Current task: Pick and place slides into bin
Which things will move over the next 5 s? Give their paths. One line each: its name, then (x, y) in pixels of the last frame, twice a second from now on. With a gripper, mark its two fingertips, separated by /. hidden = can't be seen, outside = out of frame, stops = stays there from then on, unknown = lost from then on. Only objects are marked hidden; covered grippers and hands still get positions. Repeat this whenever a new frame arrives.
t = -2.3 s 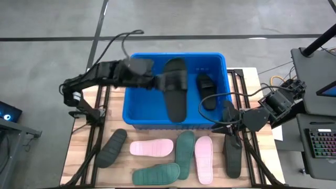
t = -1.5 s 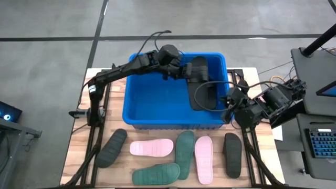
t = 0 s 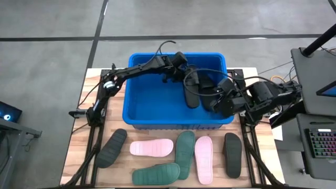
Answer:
robot's left gripper: (183, 81)/(186, 80) (181, 82)/(184, 82) (180, 84)/(183, 84) (180, 85)/(183, 85) (183, 86)/(186, 86) (184, 87)/(186, 86) (184, 85)/(188, 84) (184, 84)/(188, 84) (182, 85)/(190, 83) (182, 85)/(190, 84) (178, 87)/(186, 86)
robot's right gripper: (214, 89)/(214, 89) (212, 90)/(212, 90) (211, 91)/(211, 91) (211, 91)/(211, 91) (210, 92)/(210, 92) (209, 94)/(209, 94) stops

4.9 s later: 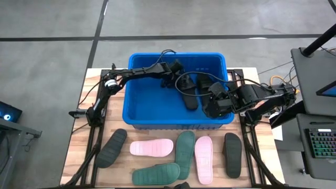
robot's left gripper: (178, 87)/(186, 86) (177, 83)/(185, 83) (178, 83)/(187, 83) (182, 82)/(190, 81) (183, 80)/(191, 80) (177, 75)/(185, 77) (163, 95)/(169, 102) (145, 127)/(147, 139) (129, 140)/(128, 155) (121, 143)/(120, 157) (122, 144)/(121, 158)
robot's right gripper: (209, 96)/(209, 96) (209, 96)/(209, 96) (208, 97)/(209, 97) (208, 98)/(208, 98) (210, 97)/(210, 97) (212, 96)/(212, 96) (217, 103)/(217, 103) (223, 125)/(223, 125) (228, 141)/(228, 141) (236, 161)/(236, 161) (235, 169)/(236, 168)

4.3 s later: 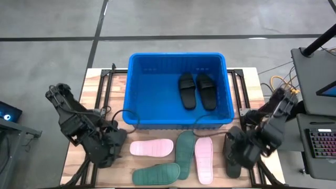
robot's left gripper: (122, 142)/(121, 156) (122, 144)/(120, 157) (123, 144)/(122, 157) (124, 146)/(123, 159) (124, 146)/(123, 159) (125, 146)/(123, 160) (127, 147)/(126, 160) (130, 151)/(131, 164) (127, 158)/(127, 171) (123, 154)/(124, 167) (123, 151)/(123, 164)
robot's right gripper: (233, 152)/(233, 152) (235, 168)/(235, 168) (231, 170)/(238, 167) (223, 176)/(235, 171) (214, 172)/(226, 168) (211, 173)/(222, 169) (199, 172)/(207, 167) (192, 174)/(199, 168) (184, 165)/(192, 161) (182, 167)/(189, 164) (183, 171)/(193, 166)

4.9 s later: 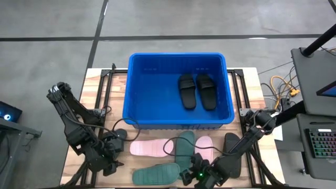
green slide: (184, 155) (184, 155) (184, 155) (184, 155) (184, 155) (184, 154) (182, 154) (186, 156) (188, 161) (191, 153) (185, 113)
robot's left gripper: (123, 151)/(123, 164) (123, 152)/(123, 165) (122, 152)/(123, 165) (123, 152)/(123, 165) (123, 152)/(123, 165) (123, 152)/(123, 165) (123, 152)/(123, 165) (123, 152)/(123, 165) (123, 152)/(123, 165) (125, 149)/(126, 162) (133, 138)/(135, 151)
robot's right gripper: (181, 173)/(189, 169) (182, 171)/(191, 168) (181, 171)/(190, 169) (180, 170)/(190, 168) (180, 169)/(189, 167) (179, 168)/(187, 166) (182, 167)/(184, 167) (186, 175)/(187, 174) (193, 183)/(194, 182) (200, 170)/(201, 169) (190, 126)/(191, 125)

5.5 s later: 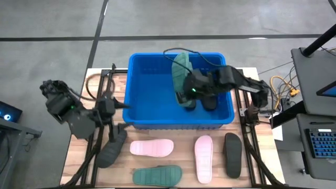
green slide: (183, 80) (180, 77) (178, 80) (177, 82) (176, 84) (177, 86) stops
robot's left gripper: (132, 105)/(135, 120) (125, 91)/(130, 106) (123, 89)/(128, 104) (123, 89)/(127, 103) (123, 88)/(127, 103) (123, 88)/(128, 103) stops
robot's right gripper: (185, 94)/(186, 94) (181, 87)/(182, 87) (178, 90)/(180, 90) (178, 92)/(179, 92) (175, 93)/(176, 93) (177, 94)/(178, 94) (177, 95)/(178, 95) (176, 96)/(177, 95) (175, 95)/(176, 94) (176, 95)/(177, 95) (177, 97)/(179, 96)

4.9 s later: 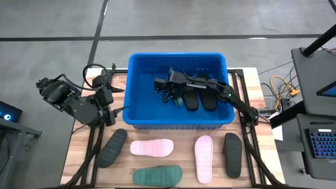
green slide: (177, 88) (174, 88) (168, 90) (164, 91) stops
robot's left gripper: (124, 91)/(128, 105) (125, 92)/(128, 106) (125, 92)/(129, 107) (125, 94)/(128, 108) (126, 100)/(128, 115) (136, 113)/(135, 128) (145, 124)/(146, 139) (143, 144)/(141, 159) (139, 160)/(135, 176) (145, 172)/(141, 187) (148, 173)/(144, 188)
robot's right gripper: (178, 97)/(179, 96) (173, 97)/(175, 96) (166, 97)/(171, 95) (164, 97)/(169, 94) (164, 95)/(170, 92) (178, 100)/(183, 95) (187, 118)/(192, 111) (195, 144)/(200, 137) (195, 162)/(199, 155) (199, 169)/(203, 162) (201, 171)/(205, 164)

